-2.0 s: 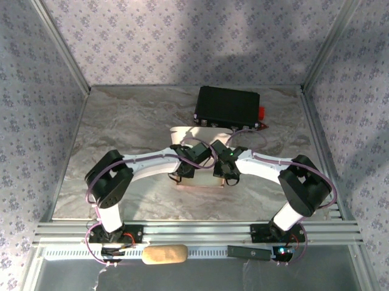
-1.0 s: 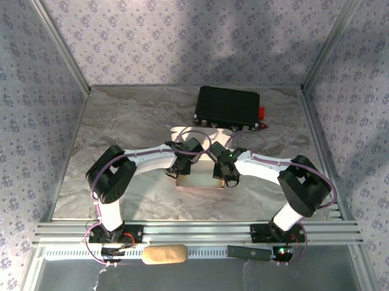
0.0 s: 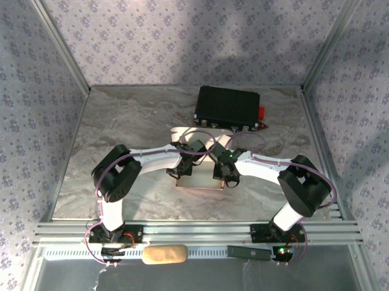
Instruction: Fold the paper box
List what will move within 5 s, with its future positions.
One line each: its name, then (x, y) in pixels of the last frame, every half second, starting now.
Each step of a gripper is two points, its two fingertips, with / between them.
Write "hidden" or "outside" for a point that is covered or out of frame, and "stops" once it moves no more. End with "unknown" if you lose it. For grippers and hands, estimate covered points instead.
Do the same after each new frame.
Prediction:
robot's left gripper: (177, 170)/(177, 170) (177, 169)/(179, 169) (169, 169)/(182, 171) (175, 169)/(187, 171) (176, 171)/(181, 172) (179, 171)/(183, 171) (162, 145)/(176, 145) (162, 154)/(173, 156) (167, 150)/(175, 152) (170, 152)/(172, 153) (171, 152)/(173, 153)

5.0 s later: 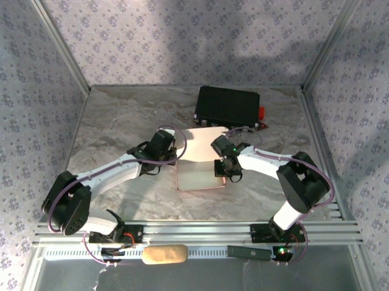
pink and white paper box: (201, 158) (200, 157) (200, 156) (200, 155) (202, 152) (200, 145) (196, 144) (193, 145) stops
robot's left gripper: (171, 152)/(173, 153) (176, 151)/(176, 151) (178, 150)/(178, 150) (180, 148)/(180, 148) (178, 149)/(179, 149) (179, 147)/(179, 147) (167, 147)/(167, 147) (164, 144)/(164, 144) (165, 142)/(165, 142) stops
robot's right gripper: (221, 174)/(222, 174) (221, 173)/(222, 173) (221, 173)/(222, 173) (221, 171)/(222, 171) (216, 164)/(227, 165) (232, 146)/(242, 147) (223, 131)/(231, 129) (208, 131)/(215, 128) (210, 130)/(215, 127) (215, 126)/(221, 123) (210, 127)/(213, 125)

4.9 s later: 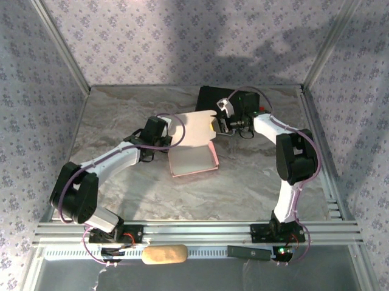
pink and white paper box: (192, 143) (190, 144) (186, 145) (182, 149) (181, 155) (183, 162) (185, 166) (186, 168) (189, 169) (190, 168) (191, 166)
robot's left gripper: (164, 140)/(165, 140) (163, 140)/(163, 140) (162, 140)/(162, 140) (160, 144)/(160, 144) (160, 150)/(160, 150) (161, 156)/(161, 156) (162, 162)/(162, 162) (163, 163)/(163, 163) stops
robot's right gripper: (210, 126)/(214, 124) (209, 129)/(210, 129) (205, 131)/(205, 131) (202, 136)/(202, 136) (201, 140)/(201, 140) (203, 147)/(204, 147) (204, 152)/(204, 152) (206, 158)/(207, 158) (207, 167)/(216, 168) (218, 156)/(227, 162) (228, 141)/(236, 143)

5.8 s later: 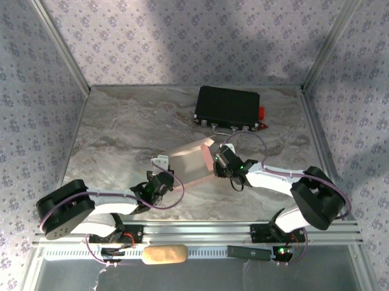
pink and white paper box: (191, 163) (191, 161) (192, 160) (191, 157) (190, 154) (187, 152) (183, 151) (181, 150) (179, 149) stops
robot's left gripper: (166, 163)/(166, 164) (165, 162)/(165, 162) (167, 161)/(167, 161) (165, 158)/(165, 158) (163, 157)/(164, 157) (166, 155)/(166, 155) stops
robot's right gripper: (217, 167)/(226, 166) (218, 156)/(226, 156) (214, 156)/(220, 155) (210, 154)/(217, 152) (213, 152)/(224, 150) (213, 163)/(223, 162) (208, 160)/(217, 159) (206, 159)/(216, 158) (202, 155)/(211, 155) (200, 151)/(209, 150) (199, 152)/(205, 151)

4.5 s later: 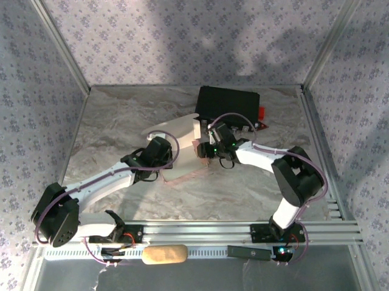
pink and white paper box: (178, 149) (178, 149) (181, 147) (182, 148) (183, 148) (184, 149) (184, 149) (184, 149) (188, 149) stops
robot's left gripper: (167, 157)/(167, 157) (167, 157)/(167, 157) (167, 156)/(167, 156) (168, 156)/(168, 156) (169, 156)/(169, 156) (165, 154)/(169, 154) (157, 174)/(168, 172) (168, 177)/(173, 176) (171, 174)/(171, 174) stops
robot's right gripper: (200, 151)/(209, 150) (199, 152)/(205, 151) (202, 153)/(204, 152) (203, 155)/(207, 153) (206, 154)/(206, 154) (206, 153)/(207, 153) (208, 154)/(209, 154) (208, 154)/(209, 154) (211, 155)/(212, 155) (211, 157)/(213, 156) (208, 153)/(216, 151)

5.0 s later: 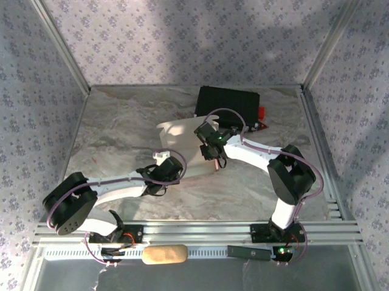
pink and white paper box: (190, 148) (193, 151) (193, 152) (194, 153) (195, 154) (197, 154) (194, 155) (193, 154) stops
robot's left gripper: (172, 174)/(172, 174) (172, 174)/(173, 174) (173, 175)/(173, 175) (173, 174)/(173, 174) (173, 175)/(173, 175) (173, 175)/(174, 175) (173, 175)/(173, 175) (172, 175)/(172, 175) (166, 167)/(166, 167) (164, 170)/(164, 170) (164, 171)/(164, 171)
robot's right gripper: (208, 153)/(216, 151) (213, 161)/(222, 159) (215, 161)/(222, 161) (215, 165)/(223, 165) (216, 166)/(222, 165) (217, 167)/(221, 167) (216, 167)/(217, 167) (212, 168)/(222, 166) (225, 143)/(235, 141) (215, 144)/(222, 140) (216, 142)/(217, 141)

